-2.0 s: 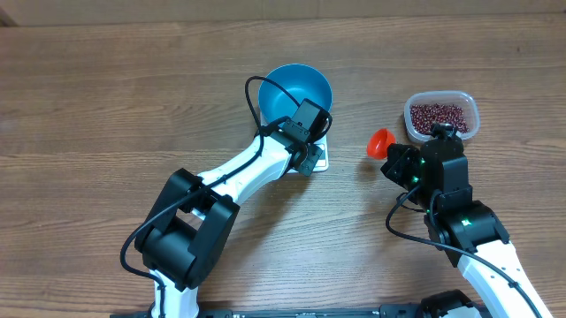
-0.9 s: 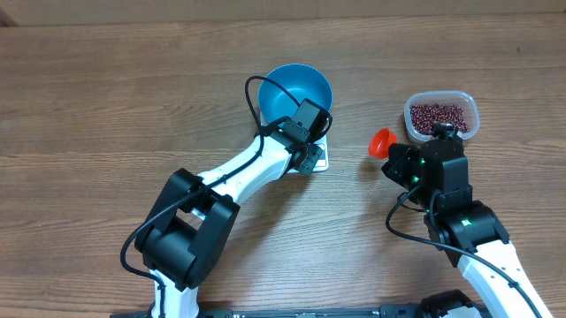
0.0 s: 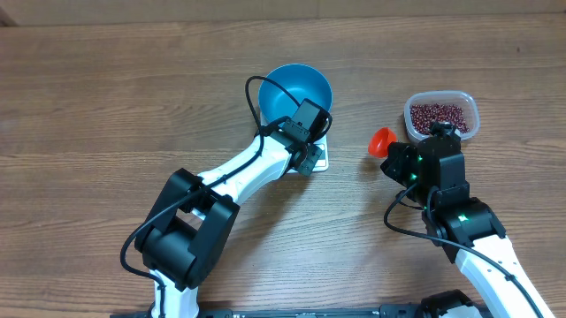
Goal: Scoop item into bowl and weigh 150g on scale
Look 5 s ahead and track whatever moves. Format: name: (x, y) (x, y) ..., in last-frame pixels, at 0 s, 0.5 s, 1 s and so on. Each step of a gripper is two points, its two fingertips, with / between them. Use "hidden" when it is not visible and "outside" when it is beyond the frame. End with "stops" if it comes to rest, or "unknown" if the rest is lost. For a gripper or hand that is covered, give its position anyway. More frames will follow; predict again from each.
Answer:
red measuring scoop: (384, 144) (384, 144) (384, 144) (385, 146) (385, 147) (386, 147) (386, 147) (386, 147) (386, 147) (429, 129) (484, 103)
robot's left gripper: (299, 154)/(299, 154) (300, 155)/(300, 155) (296, 160)/(296, 160) (290, 152)/(293, 154) (238, 135)/(283, 152) (222, 129)/(265, 148) (213, 144)/(256, 167) (208, 144)/(253, 163) (221, 143)/(265, 163) stops
robot's right gripper: (393, 147)/(393, 147) (394, 147)/(394, 147) (394, 147)/(394, 147) (394, 149)/(394, 149) (395, 150)/(395, 150) (395, 150)/(395, 150) (396, 149)/(396, 149) (396, 148)/(396, 148) (394, 150)/(394, 150) (433, 133)/(433, 133) (487, 107)/(487, 107)

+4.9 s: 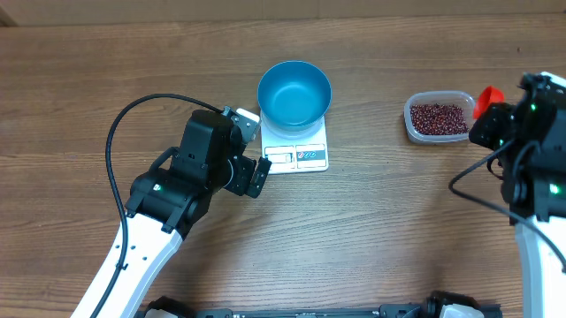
red measuring scoop: (488, 103) (465, 102) hidden (443, 114) (439, 116) (441, 118) (439, 119) (442, 120) (444, 118) (444, 111) (431, 105)
portion of red beans: (436, 117) (436, 117) (436, 117) (436, 117) (436, 117) (436, 117) (436, 117) (438, 118) (438, 116) (437, 109) (425, 102)
robot's right gripper: (491, 109)/(491, 109) (463, 108)/(463, 108) (453, 115)/(453, 115) (437, 124)/(437, 124) (445, 127)/(445, 127) (440, 132)/(440, 132) (435, 132)/(435, 132) (449, 136)/(449, 136) (449, 134)/(449, 134) (454, 129)/(454, 129) (450, 124)/(450, 124)

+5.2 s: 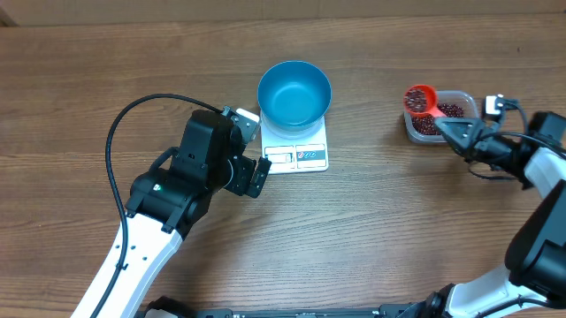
red measuring scoop: (423, 102) (387, 96) (358, 84) (323, 80) (315, 75) (315, 74) (312, 76) (310, 76) (319, 68) (351, 69) (403, 95)
portion of red beans: (417, 100) (381, 94) (353, 84) (319, 78) (310, 75) (307, 83) (299, 97) (294, 106) stops
robot's right gripper: (434, 122)/(434, 122) (403, 118)/(403, 118) (373, 101)/(373, 101) (336, 96)/(336, 96) (333, 92)/(333, 92) (334, 96)/(334, 96) (333, 97)/(333, 97) (332, 91)/(332, 91) (331, 83)/(331, 83) (379, 81)/(379, 81) (431, 117)/(431, 117)

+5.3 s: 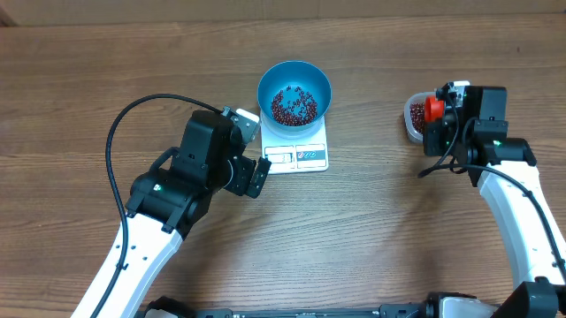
robot's right gripper: (434, 130)/(434, 130) (429, 132)/(429, 132) (426, 130)/(430, 130) (427, 125)/(431, 125) (437, 125)/(437, 125) (438, 125)/(438, 125) (439, 124)/(440, 124) (450, 120)/(450, 120) (449, 131)/(449, 131) (435, 133)/(435, 133) (448, 136)/(448, 136)

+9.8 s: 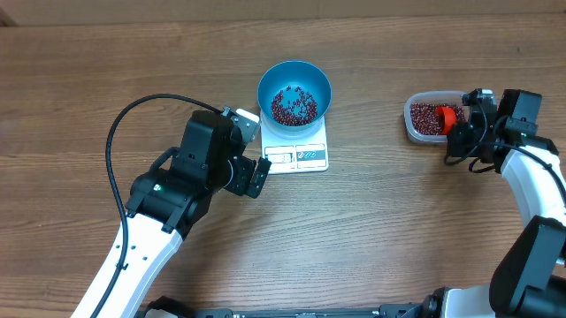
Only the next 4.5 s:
red measuring scoop: (446, 121) (445, 121) (443, 121) (438, 121) (434, 121) (431, 121) (431, 120) (433, 121) (430, 119) (437, 123)
robot's right gripper: (451, 135)/(451, 135) (450, 136)/(450, 136) (444, 135)/(444, 135) (440, 135)/(440, 135) (433, 136)/(433, 136) (430, 133)/(430, 133) (436, 134)/(436, 134) (436, 136)/(436, 136) (434, 133)/(434, 133) (446, 139)/(446, 139)

